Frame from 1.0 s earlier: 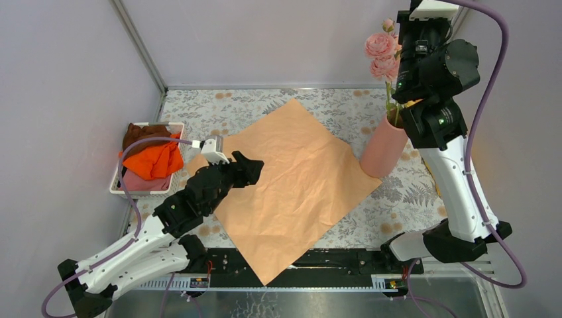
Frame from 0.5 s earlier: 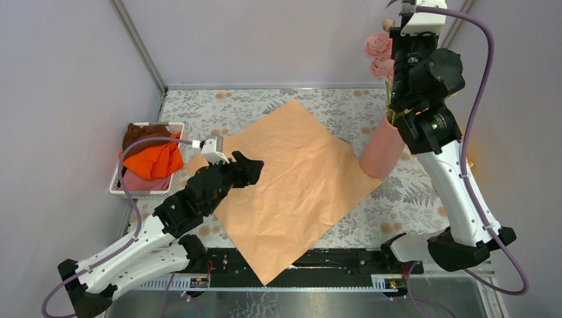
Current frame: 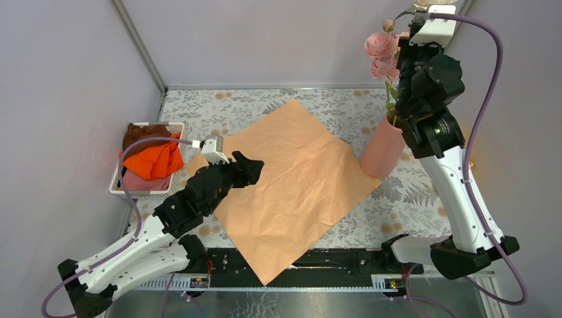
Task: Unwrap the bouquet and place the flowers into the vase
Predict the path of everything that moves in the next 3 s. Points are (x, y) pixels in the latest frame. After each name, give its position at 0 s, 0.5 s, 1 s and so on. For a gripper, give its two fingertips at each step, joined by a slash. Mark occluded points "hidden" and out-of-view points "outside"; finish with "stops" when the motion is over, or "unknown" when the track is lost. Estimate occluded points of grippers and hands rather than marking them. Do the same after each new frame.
white rose stem: (420, 37) (419, 50) (410, 70) stops
robot's right gripper: (421, 32)/(421, 32) (412, 43)/(428, 45) (402, 43)/(442, 48) (408, 50)/(449, 55) (402, 34)/(442, 37) (311, 67)/(341, 55) (283, 130)/(309, 117)

